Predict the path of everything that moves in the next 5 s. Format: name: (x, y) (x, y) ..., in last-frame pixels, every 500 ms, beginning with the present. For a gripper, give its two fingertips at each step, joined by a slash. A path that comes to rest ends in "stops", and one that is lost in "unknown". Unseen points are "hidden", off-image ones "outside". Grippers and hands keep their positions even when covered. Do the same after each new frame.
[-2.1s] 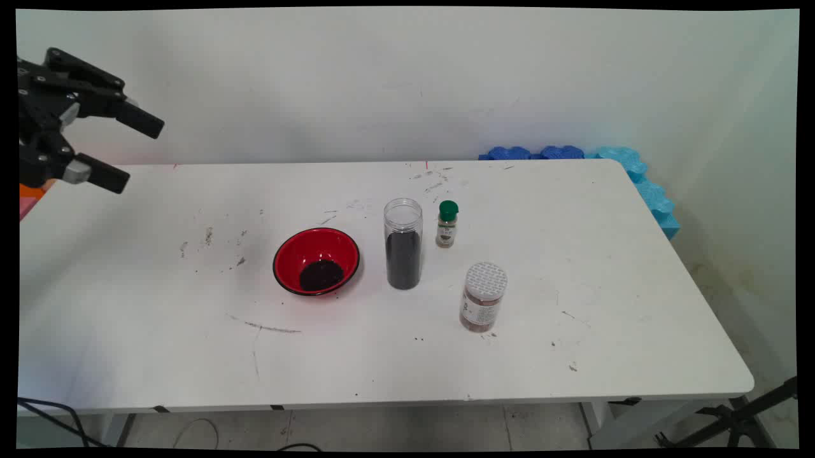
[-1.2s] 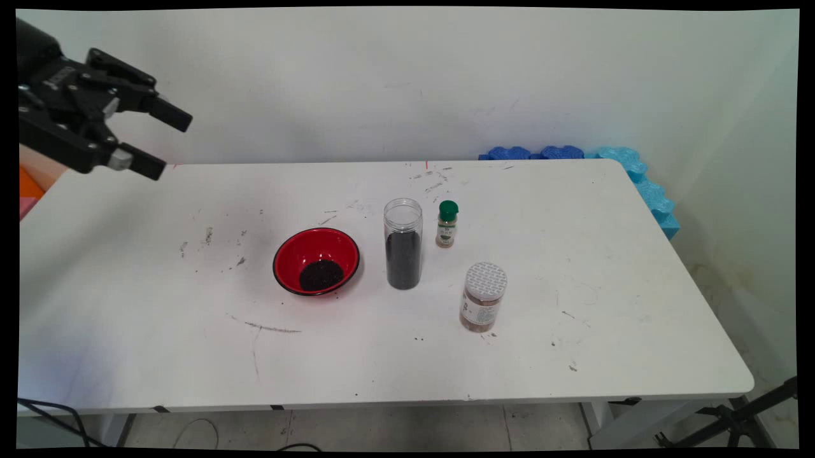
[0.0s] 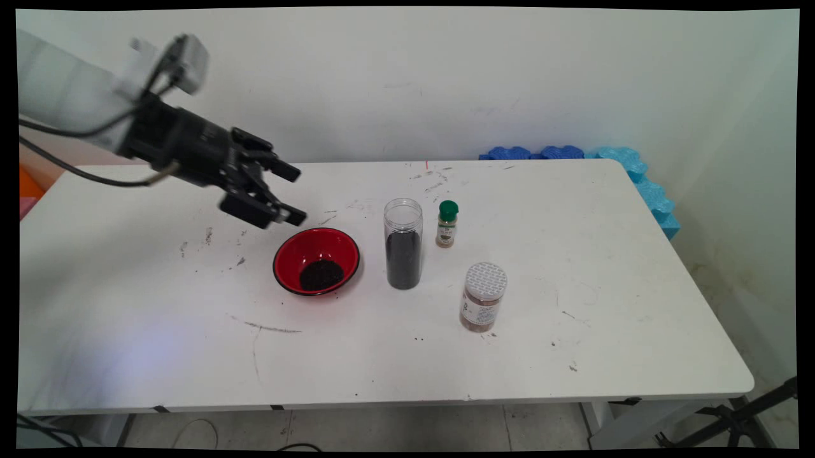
tall clear jar of black grains: (404, 244) (404, 244) (404, 244) (404, 244) (404, 244) (406, 241) (410, 244) (406, 236) (388, 226) (362, 216) (333, 213)
black two-finger gripper: (303, 218)/(298, 177) (339, 231)/(329, 191) (369, 239)/(358, 202) (390, 247)/(378, 210) (403, 248)/(392, 212) (412, 247)/(402, 216) (416, 247)/(408, 223) (413, 240)/(404, 214) (394, 229)/(386, 203) (365, 219)/(358, 192) (334, 216)/(331, 187)

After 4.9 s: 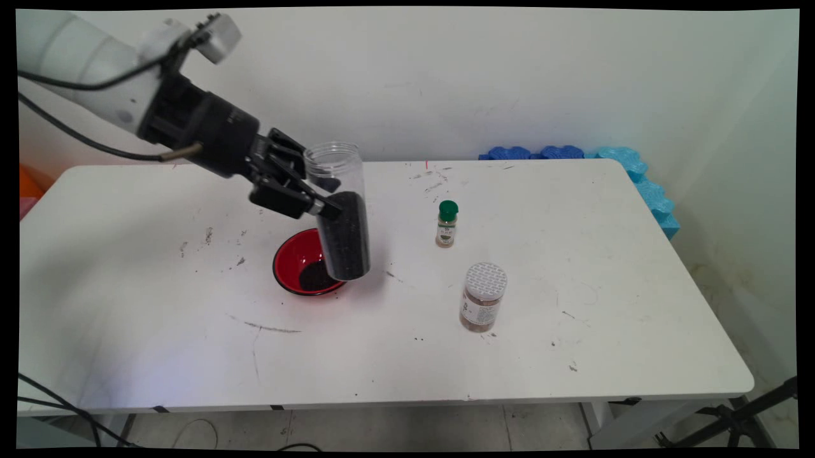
tall clear jar of black grains: (339, 211) (317, 220) (308, 230) (300, 240) (292, 251) (292, 261) (303, 262) (313, 262) (322, 266) (329, 264) (338, 251)
black two-finger gripper: (341, 214)/(336, 186) (314, 221)/(317, 191) (307, 228)/(309, 203) (301, 236)/(302, 215) (295, 243)/(294, 228) (298, 247)/(292, 243) (309, 240)/(291, 250) (319, 237)/(292, 255) (326, 238)/(297, 265) (331, 234)/(305, 267) (336, 224)/(315, 260)

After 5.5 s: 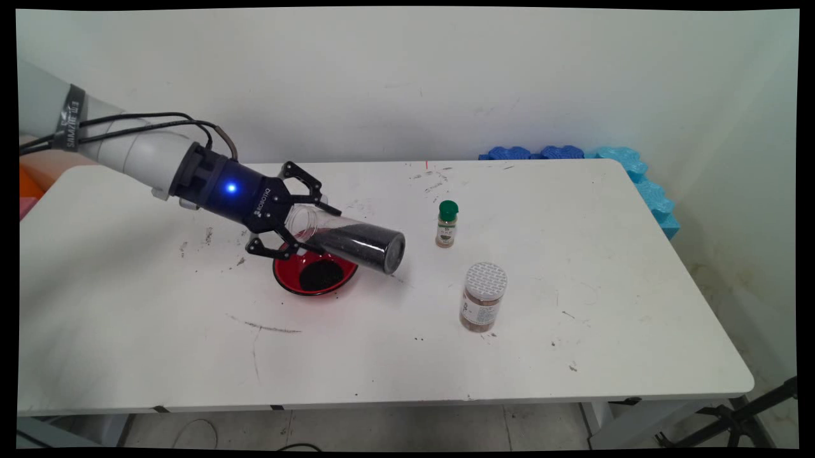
tall clear jar of black grains: (346, 238) (348, 232) (352, 228) (354, 222) (357, 214) (360, 205) (365, 195) (367, 188) (369, 185) (369, 187) (367, 194)
black two-finger gripper: (340, 214)/(325, 252) (341, 208)/(328, 247) (343, 205)/(331, 243) (344, 202)/(334, 239) (346, 197)/(338, 231) (347, 190)/(342, 223) (350, 182)/(346, 213) (352, 176)/(349, 207) stops

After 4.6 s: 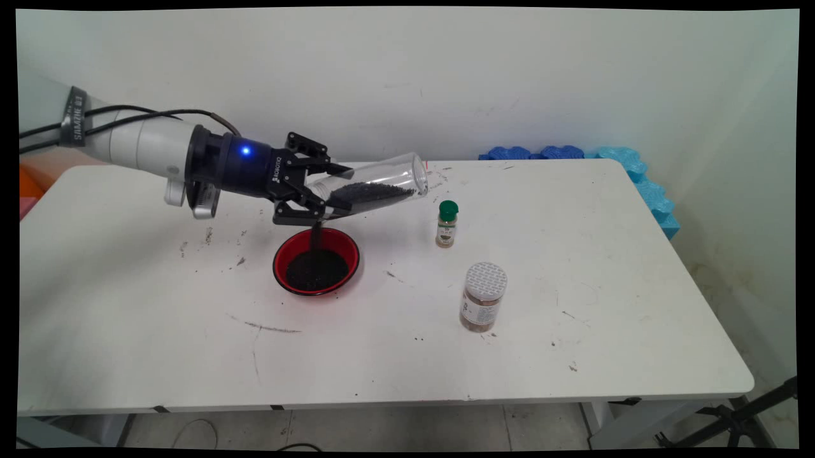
black two-finger gripper: (354, 173)/(352, 206) (355, 173)/(348, 212) (358, 173)/(346, 214) (363, 168)/(347, 206) (368, 161)/(351, 194) (372, 154)/(356, 183) (375, 158)/(361, 172) (376, 166)/(365, 167) (377, 177)/(367, 164) (380, 187)/(372, 167) (384, 198)/(377, 172)

